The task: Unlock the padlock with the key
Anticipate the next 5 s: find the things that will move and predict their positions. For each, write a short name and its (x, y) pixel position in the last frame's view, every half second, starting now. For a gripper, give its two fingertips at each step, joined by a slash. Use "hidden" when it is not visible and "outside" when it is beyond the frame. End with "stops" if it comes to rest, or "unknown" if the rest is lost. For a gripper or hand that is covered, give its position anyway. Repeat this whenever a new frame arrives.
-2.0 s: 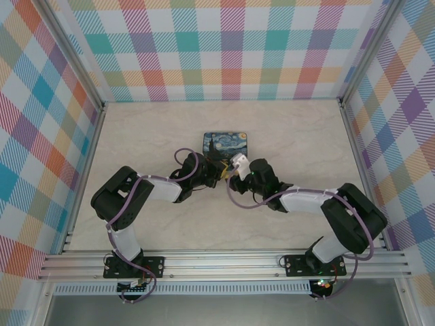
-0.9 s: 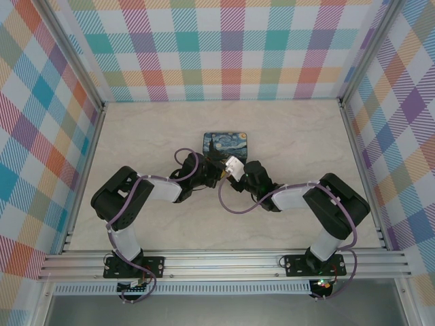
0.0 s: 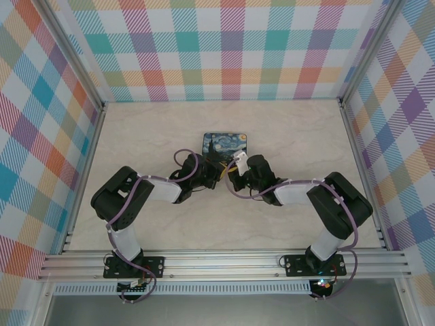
Starry Night tin box: (224, 151) (225, 151) (224, 152) (224, 152) (224, 152) (223, 152) (218, 155) (213, 158) stops
small silver key: (228, 173) (229, 173) (228, 177) (228, 177) (228, 178) (227, 178) (225, 180) (224, 184) stops
robot's left gripper: (225, 168)/(226, 168) (225, 170)/(225, 170) (224, 176)/(226, 171) (213, 174)/(219, 164) (182, 157)/(195, 143) (196, 157)/(210, 144) (197, 161)/(212, 148) (192, 173)/(207, 160) (183, 153)/(200, 142) (183, 151)/(201, 143) (185, 155)/(203, 146)
robot's right gripper: (228, 172)/(229, 172) (231, 178)/(241, 172) (238, 171)/(250, 166) (239, 172)/(252, 167) (246, 154)/(262, 156) (236, 145)/(249, 150) (225, 144)/(237, 146) (229, 145)/(242, 146) (229, 177)/(238, 175) (224, 181)/(230, 180) (223, 180)/(228, 179)

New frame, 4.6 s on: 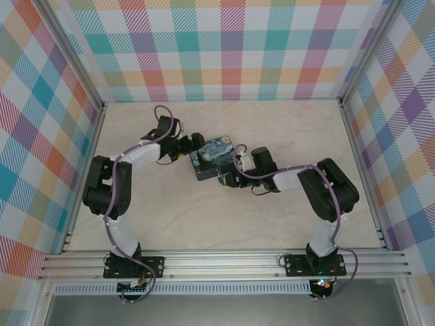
small blue padlock: (222, 179) (221, 179) (221, 179) (221, 179) (222, 180) (222, 180) (224, 179) (228, 174) (231, 170) (237, 175) (241, 193)
small silver key: (224, 184) (224, 184) (224, 185) (223, 186) (223, 187) (223, 187) (225, 185) (228, 180) (231, 176) (238, 181) (241, 199)
robot's left gripper: (184, 153)/(202, 144) (185, 155)/(203, 146) (187, 155)/(204, 147) (185, 157)/(203, 148) (184, 162)/(202, 153) (184, 162)/(201, 153) (183, 165)/(201, 157) (184, 166)/(202, 157) (184, 166)/(202, 158) (183, 165)/(201, 157) (181, 160)/(199, 152)
robot's right gripper: (224, 180)/(230, 179) (223, 180)/(227, 179) (221, 180)/(225, 179) (223, 181)/(225, 180) (222, 180)/(225, 179) (224, 179)/(224, 179) (228, 177)/(228, 177) (232, 171)/(232, 171) (234, 166)/(234, 166) (245, 168)/(245, 168) (243, 194)/(243, 194)

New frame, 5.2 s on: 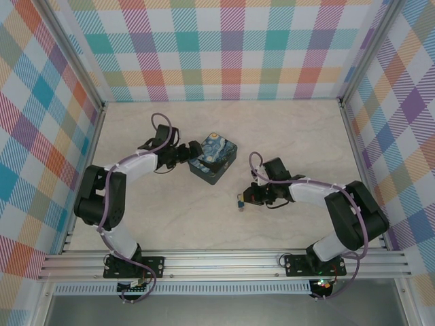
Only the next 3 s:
robot's left gripper: (179, 159)/(198, 151) (171, 149)/(191, 141) (145, 151)/(168, 142) (124, 165)/(148, 155) (127, 174)/(151, 167) (135, 171)/(159, 168) (143, 160)/(166, 161)
robot's right gripper: (243, 199)/(243, 199) (245, 200)/(250, 201) (266, 171)/(280, 173) (295, 163)/(318, 168) (290, 158)/(312, 160) (286, 158)/(308, 158) (286, 158)/(307, 158)

